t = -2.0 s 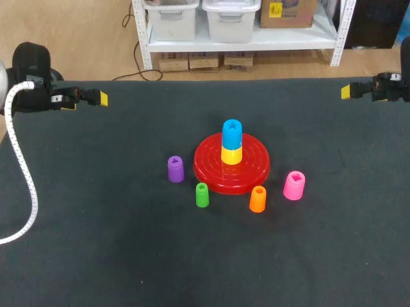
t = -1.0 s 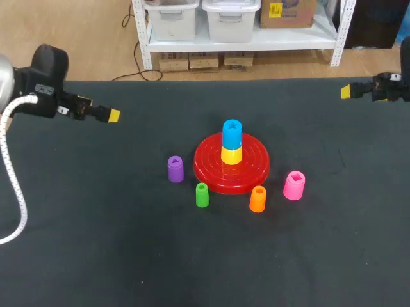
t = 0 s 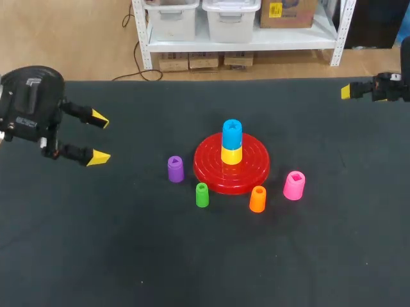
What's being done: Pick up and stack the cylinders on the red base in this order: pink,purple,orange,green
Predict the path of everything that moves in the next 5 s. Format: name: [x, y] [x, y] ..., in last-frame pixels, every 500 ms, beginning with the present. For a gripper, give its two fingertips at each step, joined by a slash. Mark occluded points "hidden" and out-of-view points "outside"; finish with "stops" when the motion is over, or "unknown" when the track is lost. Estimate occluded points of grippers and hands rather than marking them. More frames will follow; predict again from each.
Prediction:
robot's left gripper: [106, 125]/[107, 157] [109, 133]/[103, 163] [114, 140]/[108, 170] stops
robot's right gripper: [344, 95]/[373, 97] [345, 95]/[373, 97] [345, 95]/[373, 97] [344, 98]/[373, 98] [316, 136]/[345, 122] [317, 133]/[349, 118] [301, 166]/[327, 144] [289, 177]/[312, 152] [285, 190]/[307, 165] stops

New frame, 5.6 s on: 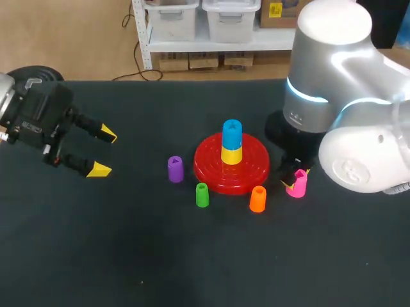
pink cylinder: [297, 183] [291, 163] [271, 128] [246, 116] [233, 115] [234, 114] [234, 116] [232, 117] [232, 118] [234, 116] [236, 115]
robot's right gripper: [290, 185]/[301, 175] [288, 169]/[299, 159] [266, 124]/[275, 111] [236, 121]/[243, 109] [228, 120]/[234, 108] [229, 119]/[236, 108] [229, 120]/[236, 109] [227, 122]/[233, 111] [227, 122]/[234, 111] [229, 120]/[236, 108] [231, 121]/[238, 109]

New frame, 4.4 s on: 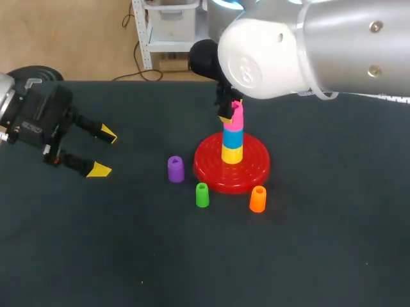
robot's right gripper: [229, 121]/[235, 109] [232, 119]/[238, 108] [230, 122]/[236, 110] [229, 125]/[235, 114] [227, 125]/[235, 113] [230, 117]/[250, 91] [256, 158]/[280, 132] [254, 185]/[277, 160] [253, 195]/[275, 170] [253, 199]/[275, 175] [251, 205]/[272, 182]

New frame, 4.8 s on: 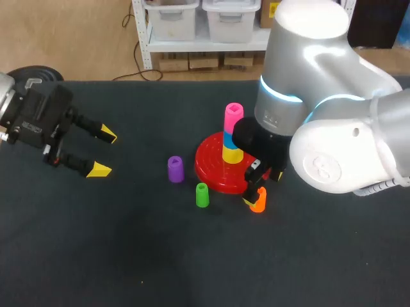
orange cylinder: [258, 199] [258, 199] [258, 199] [260, 197] [259, 189] [254, 146] [251, 107] [257, 115] [266, 129] [272, 157] [274, 175]
robot's right gripper: [252, 203]/[273, 179] [250, 205]/[271, 181] [250, 204]/[272, 181] [256, 199]/[266, 188] [257, 194]/[264, 186] [249, 150]/[256, 140] [249, 110]/[255, 100] [246, 107]/[252, 97] [264, 131]/[271, 122] [268, 159]/[276, 150] [272, 181]/[280, 172]

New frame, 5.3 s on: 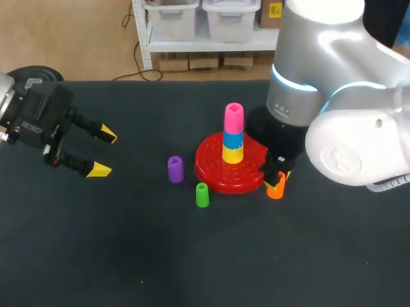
orange cylinder: [276, 185] [277, 192] [276, 196] stops
robot's right gripper: [273, 186]/[281, 178] [273, 193]/[282, 186] [273, 199]/[281, 192] [271, 200]/[280, 192] [260, 198]/[285, 178] [245, 161]/[265, 131] [208, 151]/[221, 118] [194, 152]/[205, 119] [193, 159]/[201, 125] [180, 168]/[184, 136] [176, 171]/[179, 141]

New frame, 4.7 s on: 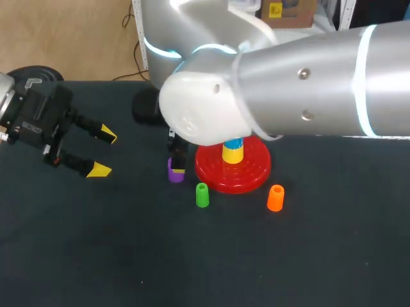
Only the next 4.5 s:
purple cylinder: [176, 169] [176, 169] [176, 169] [176, 169] [176, 169] [176, 173] [174, 165] [195, 119] [217, 96] [230, 96]
robot's right gripper: [180, 170]/[182, 139] [176, 174]/[178, 144] [177, 180]/[178, 150] [175, 184]/[176, 155] [175, 182]/[177, 158] [176, 175]/[177, 164] [174, 166]/[175, 155] [185, 120]/[186, 107] [221, 86]/[225, 75] [229, 94]/[234, 85]

